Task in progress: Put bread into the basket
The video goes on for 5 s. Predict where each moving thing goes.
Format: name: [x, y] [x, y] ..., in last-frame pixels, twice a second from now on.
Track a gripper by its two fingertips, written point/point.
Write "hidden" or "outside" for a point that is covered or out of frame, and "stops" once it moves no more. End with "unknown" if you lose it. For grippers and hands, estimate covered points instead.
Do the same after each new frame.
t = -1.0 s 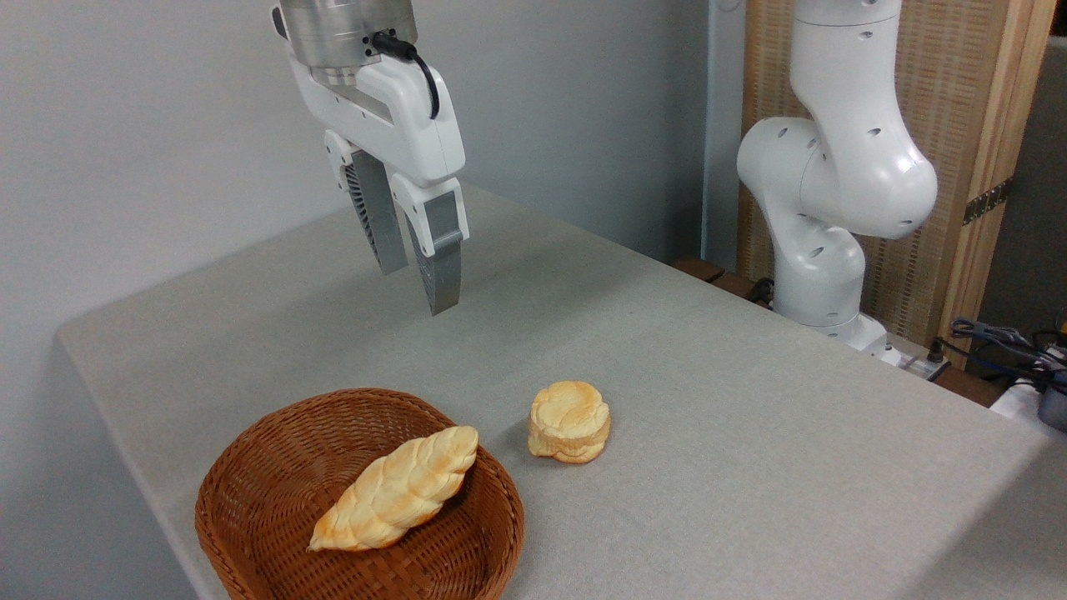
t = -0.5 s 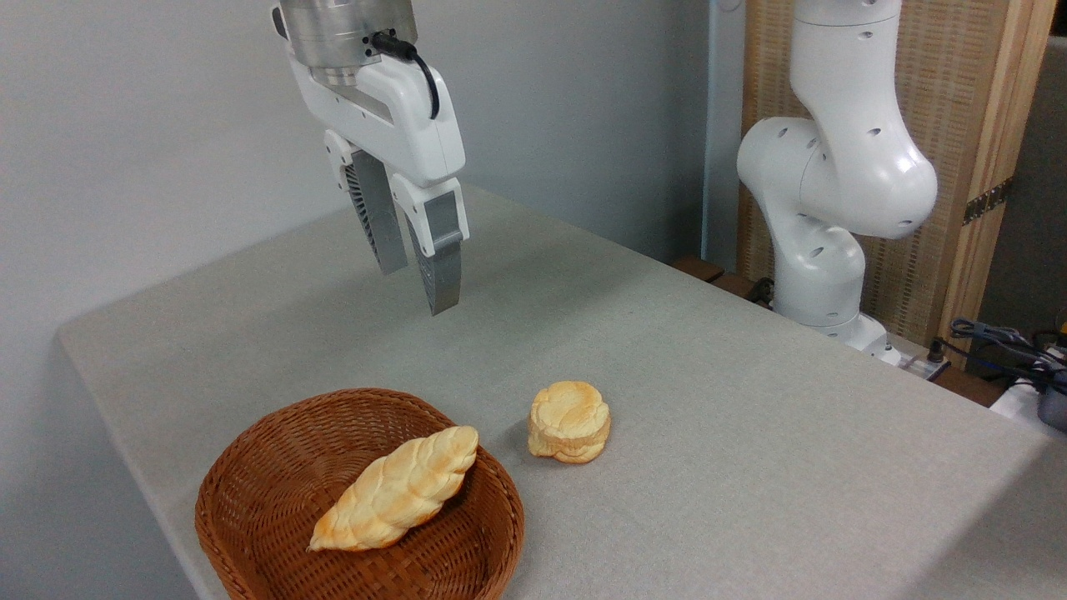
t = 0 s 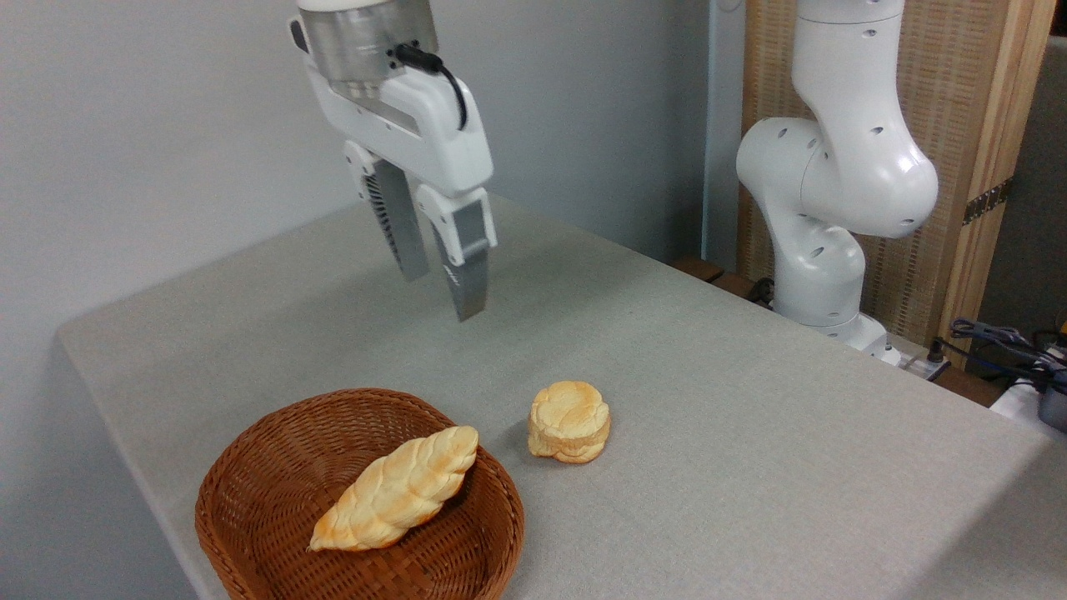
round golden bread roll: [568, 422] [568, 422] [568, 422] [570, 420] [573, 414] [576, 409] [542, 396] [483, 377] [425, 359] [368, 407] [312, 468]
white gripper with grey fingers: [417, 277]/[470, 317] [467, 324]/[517, 363] [518, 372]/[564, 409] [550, 401]/[591, 436] [554, 404]/[589, 436] [559, 407]/[588, 435] [524, 397]/[552, 425] [464, 378]/[493, 408] [404, 359]/[435, 392] [330, 362]/[375, 402] [295, 363]/[350, 411]

